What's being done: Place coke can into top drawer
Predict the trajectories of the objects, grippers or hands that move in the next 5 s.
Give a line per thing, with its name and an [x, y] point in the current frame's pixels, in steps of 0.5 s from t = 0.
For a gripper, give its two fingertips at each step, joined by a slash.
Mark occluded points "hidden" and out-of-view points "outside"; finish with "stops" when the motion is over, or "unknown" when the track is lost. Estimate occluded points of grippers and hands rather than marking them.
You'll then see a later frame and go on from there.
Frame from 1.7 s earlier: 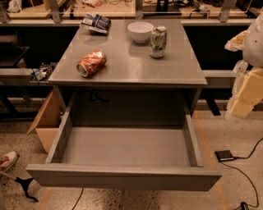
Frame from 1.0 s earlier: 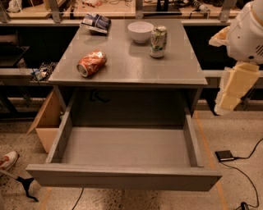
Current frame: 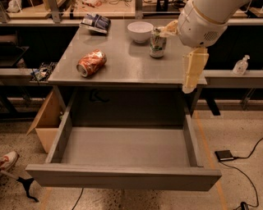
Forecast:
robot gripper: [187, 91]/[160, 34] [179, 81]/[146, 26] [167, 70]/[125, 20] [151, 61]/[101, 19] [131, 57]/[76, 27] [129, 59]/[78, 33] [128, 62]/[79, 39] [125, 62]/[78, 43] [119, 64]/[74, 48] [115, 66]/[70, 51] [112, 68]/[71, 54]

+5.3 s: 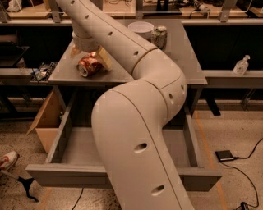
red coke can: [92, 63] [95, 62] [97, 60] [102, 61] [109, 66] [116, 71] [125, 81] [133, 99] [136, 115] [138, 119] [140, 123]
robot gripper: [109, 69]/[72, 56] [110, 67]/[79, 55] [110, 66]/[86, 54] [113, 66]/[93, 55] [119, 71]/[102, 60] [125, 77]/[110, 64] [134, 89]/[120, 73] [140, 109]/[130, 90] [143, 126]/[135, 107] [144, 129]/[137, 111] [145, 133]/[140, 115]

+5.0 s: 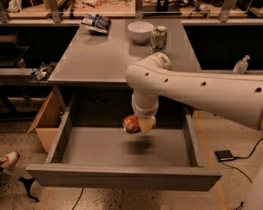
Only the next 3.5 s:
red coke can: [140, 123] [141, 127] [143, 131] [144, 134] [145, 134] [146, 135] [149, 136] [149, 135]
robot gripper: [145, 133]/[140, 115] [147, 136]/[142, 119] [148, 140]/[144, 123] [149, 143]/[145, 125] [149, 143]/[145, 126] [150, 146]/[146, 122] [155, 152]/[150, 112] [158, 153]/[152, 111]

